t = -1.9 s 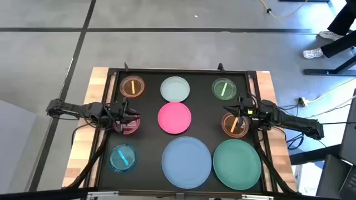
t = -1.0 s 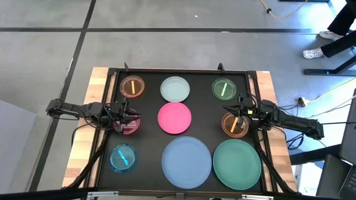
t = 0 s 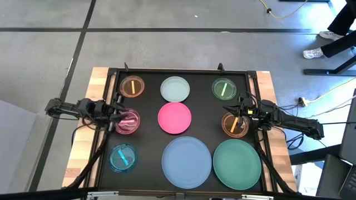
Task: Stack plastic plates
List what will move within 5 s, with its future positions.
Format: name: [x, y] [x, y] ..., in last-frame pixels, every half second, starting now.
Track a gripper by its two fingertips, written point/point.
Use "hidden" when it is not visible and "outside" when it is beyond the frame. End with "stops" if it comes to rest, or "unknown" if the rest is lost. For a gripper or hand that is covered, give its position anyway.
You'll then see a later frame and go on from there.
large blue plate: [187, 162] [187, 162] [187, 162] [187, 162] [187, 162] [187, 162] [187, 162] [187, 162] [186, 163] [183, 164] [180, 164]
left gripper: [128, 116]/[130, 110] [149, 110]/[149, 105] [179, 113]/[178, 108] [201, 126]/[200, 122] [215, 144]/[213, 138] [219, 152]/[219, 145] [217, 153]/[220, 146] [217, 152]/[220, 147] [217, 151]/[219, 149] [218, 148]/[220, 147] [222, 145]/[223, 144]
right gripper: [223, 108]/[223, 106] [226, 105]/[226, 104] [228, 103]/[228, 102] [230, 106]/[230, 104] [232, 111]/[232, 109] [232, 111]/[232, 109] [231, 110]/[232, 108] [231, 110]/[232, 108] [231, 109]/[232, 108] [231, 109]/[232, 107] [237, 110]/[238, 108]

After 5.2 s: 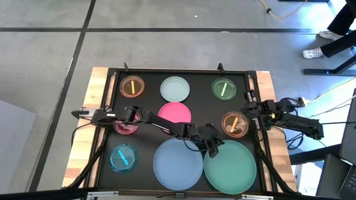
large green plate: [230, 167] [201, 167] [186, 167] [179, 167] stops
opaque bright pink plate: [175, 118] [175, 118] [175, 118] [175, 118] [175, 118] [175, 118] [175, 118] [174, 118] [174, 116] [178, 117] [184, 133]
left gripper: [223, 144]/[225, 143] [200, 146]/[202, 144] [186, 147]/[188, 146] [180, 147]/[182, 145] [177, 146]/[182, 142] [183, 138]/[189, 134] [180, 134]/[185, 129] [176, 134]/[179, 129] [175, 131]/[177, 128] [178, 132]/[179, 130] [180, 146]/[182, 144]

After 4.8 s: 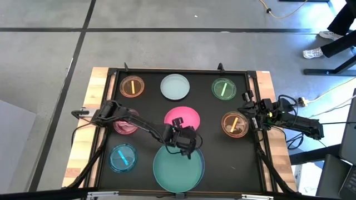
opaque bright pink plate: [182, 122] [187, 149] [184, 163] [181, 165] stops
left gripper: [181, 136]/[182, 134] [179, 162]/[181, 160] [175, 176]/[177, 174] [176, 177]/[181, 174] [187, 159]/[193, 157] [192, 153]/[199, 150] [192, 149]/[199, 146] [190, 137]/[196, 133] [188, 124]/[193, 119] [183, 110]/[187, 105] [177, 104]/[180, 98]

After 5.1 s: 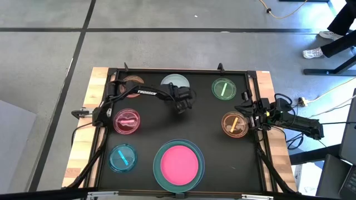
large green plate: [178, 167] [178, 167] [178, 167] [178, 167] [178, 167] [178, 167] [178, 167] [178, 166] [178, 163] [180, 152] [184, 136]
large blue plate: [180, 164] [180, 164] [180, 164] [180, 164] [180, 164] [180, 164] [180, 164] [180, 164] [180, 161] [182, 152] [186, 138]
opaque bright pink plate: [179, 165] [179, 165] [179, 165] [179, 165] [179, 165] [179, 165] [179, 165] [179, 164] [179, 161] [182, 150] [186, 134]
small pale blue plate: [175, 87] [175, 87] [175, 89] [177, 103] [183, 128] [183, 164] [181, 164] [180, 163] [180, 160] [182, 149] [186, 134]
left gripper: [176, 103]/[179, 97] [175, 100]/[177, 97] [176, 101]/[177, 99] [178, 116]/[179, 114] [181, 141]/[182, 139] [173, 175]/[174, 174] [171, 176]/[173, 174] [168, 175]/[172, 172] [168, 169]/[172, 165] [171, 158]/[174, 154] [175, 143]/[179, 140]

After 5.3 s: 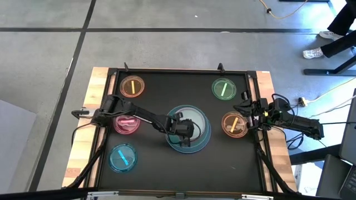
small translucent pink plate: [127, 121] [127, 121] [127, 121] [127, 121] [127, 121] [127, 121] [127, 121] [129, 119] [130, 117] [157, 118] [180, 121]
left gripper: [178, 135]/[181, 131] [176, 136]/[181, 132] [155, 140]/[160, 138] [143, 138]/[148, 134] [138, 135]/[142, 131] [136, 133]/[139, 130] [135, 131]/[136, 128] [135, 129]/[137, 127] [136, 127]/[138, 125] [155, 129]/[156, 128] [172, 130]/[174, 129]

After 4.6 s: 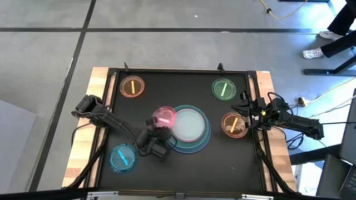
small translucent pink plate: [164, 118] [185, 121] [187, 123] stops
small translucent orange plate: [235, 124] [235, 124] [235, 124] [235, 124] [235, 124] [235, 124] [235, 124] [235, 124] [235, 123] [233, 120] [224, 117]
left gripper: [159, 129]/[161, 128] [176, 131]/[177, 129] [176, 135]/[177, 130] [177, 143]/[178, 137] [178, 152]/[178, 145] stops
right gripper: [231, 107]/[231, 105] [231, 107]/[231, 105] [230, 107]/[231, 105] [226, 107]/[227, 105] [221, 111]/[221, 109] [221, 123]/[221, 120] [222, 133]/[223, 129] [226, 136]/[228, 131] [227, 135]/[230, 132] [228, 131]/[230, 129] [224, 128]/[226, 127]

